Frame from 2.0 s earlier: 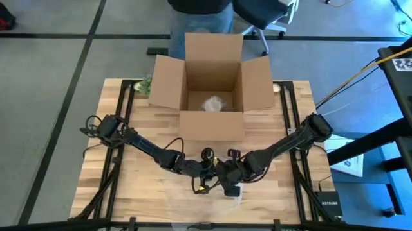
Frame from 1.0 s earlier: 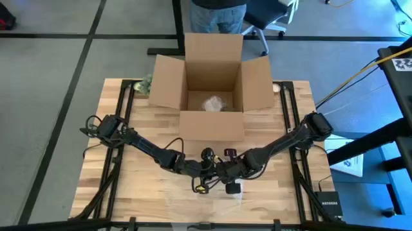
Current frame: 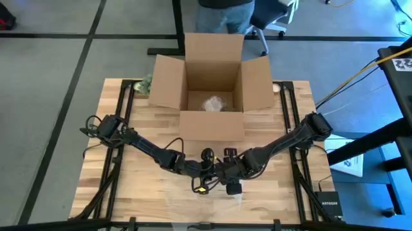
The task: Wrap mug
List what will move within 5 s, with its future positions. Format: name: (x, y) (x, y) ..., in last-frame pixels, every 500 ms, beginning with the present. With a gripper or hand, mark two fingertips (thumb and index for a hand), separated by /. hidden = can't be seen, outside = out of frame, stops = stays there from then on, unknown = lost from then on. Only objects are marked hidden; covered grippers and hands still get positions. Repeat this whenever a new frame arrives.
hand on the left: outside outside outside outside (178, 1)/(177, 4) (153, 8)/(151, 15) outside outside outside outside outside
hand on the right: outside outside outside outside (184, 1)/(182, 4) (160, 7)/(161, 15) (104, 14)/(105, 22) (49, 21)/(48, 28) (5, 26)/(3, 33) outside outside

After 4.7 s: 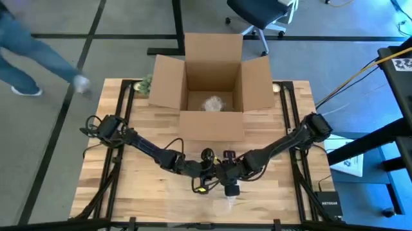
bubble wrap sheet: (206, 187) (206, 187) (206, 187) (206, 187) (206, 187) (206, 187) (206, 187) (207, 187) (212, 184) (217, 182) (218, 182)
left gripper: (222, 175)/(222, 171) (222, 175)/(222, 171) (222, 175)/(222, 172) (206, 180)/(206, 177) (185, 188)/(185, 184) (173, 195)/(174, 190) (177, 198)/(179, 190) (178, 190)/(180, 185) (198, 182)/(199, 179) (215, 176)/(215, 173) (217, 175)/(217, 172)
right gripper: (215, 178)/(214, 171) (217, 177)/(216, 170) (225, 179)/(225, 168) (233, 182)/(233, 171) (236, 185)/(237, 175) (237, 186)/(238, 177) (239, 186)/(240, 177) (247, 185)/(248, 177) (240, 184)/(241, 176) (234, 184)/(235, 175) (231, 185)/(232, 176)

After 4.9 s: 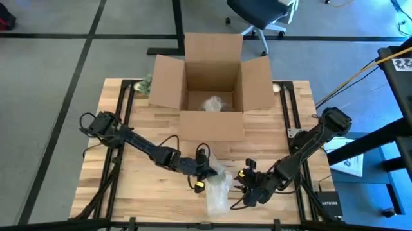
bubble wrap sheet: (218, 182) (218, 182) (220, 180) (219, 180) (219, 180) (222, 181) (222, 181) (219, 181) (215, 181) (213, 179) (210, 177)
left gripper: (217, 175)/(217, 172) (218, 175)/(218, 172) (218, 177)/(218, 175) (202, 173)/(202, 170) (207, 169)/(207, 167) (215, 178)/(215, 175) (220, 183)/(220, 180) (219, 183)/(219, 180) (218, 182)/(218, 180) (218, 181)/(218, 179) (215, 179)/(215, 176)
right gripper: (234, 187)/(234, 178) (219, 176)/(221, 168) (216, 178)/(217, 169) (218, 178)/(218, 169) (218, 178)/(218, 169) (218, 178)/(218, 169) (217, 178)/(218, 169) (217, 177)/(217, 168) (216, 177)/(216, 168) (215, 175)/(215, 167) (212, 172)/(212, 167)

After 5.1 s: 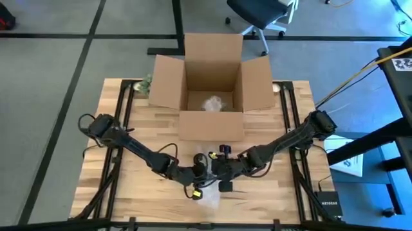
bubble wrap sheet: (210, 176) (210, 175) (211, 175) (212, 176) (215, 173) (216, 173) (220, 177) (225, 178) (227, 178) (229, 179) (225, 178)
left gripper: (214, 179)/(214, 176) (194, 172)/(194, 169) (199, 169)/(199, 166) (203, 172)/(203, 169) (205, 171)/(205, 169) (208, 169)/(208, 166) (210, 170)/(210, 168) (212, 174)/(212, 172) (210, 175)/(210, 172) (208, 176)/(208, 173) (204, 177)/(204, 175)
right gripper: (211, 171)/(211, 167) (211, 171)/(211, 167) (213, 170)/(213, 167) (216, 169)/(216, 166) (230, 169)/(230, 166) (229, 172)/(230, 168) (229, 170)/(229, 167) (226, 170)/(226, 166) (226, 169)/(226, 165) (225, 168)/(225, 164) (226, 172)/(226, 167)

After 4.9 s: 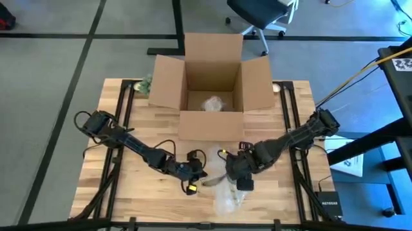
left gripper: (207, 176)/(207, 173) (195, 183)/(195, 180) (193, 179)/(193, 177) (206, 178)/(206, 175) (208, 178)/(208, 175) (209, 178)/(209, 175) (210, 178)/(210, 175) (209, 179)/(209, 177) (219, 174)/(219, 172) (228, 169)/(228, 167) (229, 170)/(229, 168)
right gripper: (226, 169)/(226, 165) (227, 179)/(227, 172) (225, 174)/(225, 166) (224, 173)/(224, 166) (223, 173)/(223, 166) (223, 173)/(223, 166) (222, 173)/(222, 165) (225, 171)/(225, 163) (241, 180)/(242, 173) (243, 183)/(244, 176) (235, 181)/(237, 173)
hand on the right: outside outside outside outside outside outside outside outside outside (72, 39)/(74, 46) (154, 28)/(156, 36)

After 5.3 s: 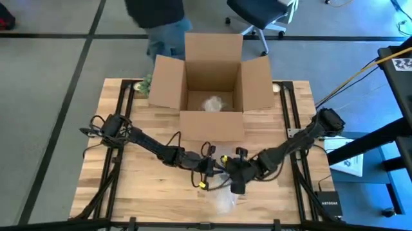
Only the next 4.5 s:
bubble wrap sheet: (225, 180) (227, 178) (228, 180) (228, 181) (227, 181) (231, 182) stops
left gripper: (228, 172)/(228, 170) (216, 158)/(216, 156) (219, 166)/(219, 164) (223, 174)/(223, 172) (223, 174)/(223, 172) (223, 174)/(223, 172) (223, 174)/(223, 172) (225, 174)/(225, 172) (227, 175)/(227, 173) (229, 176)/(229, 173)

